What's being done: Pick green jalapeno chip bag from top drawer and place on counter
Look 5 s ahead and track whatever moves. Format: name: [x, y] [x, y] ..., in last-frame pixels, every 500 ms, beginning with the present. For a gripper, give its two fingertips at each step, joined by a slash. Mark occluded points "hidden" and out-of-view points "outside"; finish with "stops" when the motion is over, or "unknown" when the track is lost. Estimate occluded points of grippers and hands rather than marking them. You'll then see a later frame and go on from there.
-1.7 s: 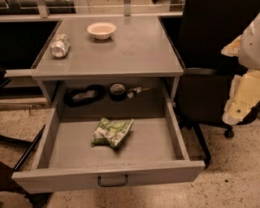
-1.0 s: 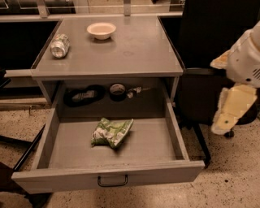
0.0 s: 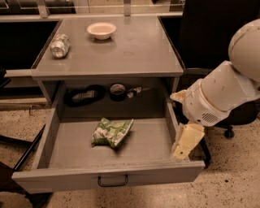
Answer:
robot gripper: [170, 96]/[175, 159] [147, 97]/[153, 156] [131, 96]/[135, 152] [119, 95]/[118, 148] [115, 95]/[112, 147] [119, 95]/[115, 143] [127, 97]/[121, 142] [133, 102]/[127, 146] [132, 111]/[126, 153] [123, 117]/[119, 157] [117, 119]/[114, 157]

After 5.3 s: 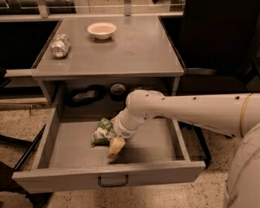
green jalapeno chip bag: [111, 133] [110, 134] [110, 134] [110, 134] [110, 128] [109, 91] [108, 78] [114, 56] [123, 51] [131, 54] [132, 55]
robot gripper: [113, 120]/[110, 156] [111, 127]/[109, 148] [111, 131]/[109, 143] [111, 131]/[110, 142] [113, 121]/[111, 131] [112, 80]/[111, 93] [112, 67]/[110, 80] [117, 46]/[115, 57] [125, 42]/[123, 52] [132, 46]/[131, 55] [133, 48]/[132, 58]

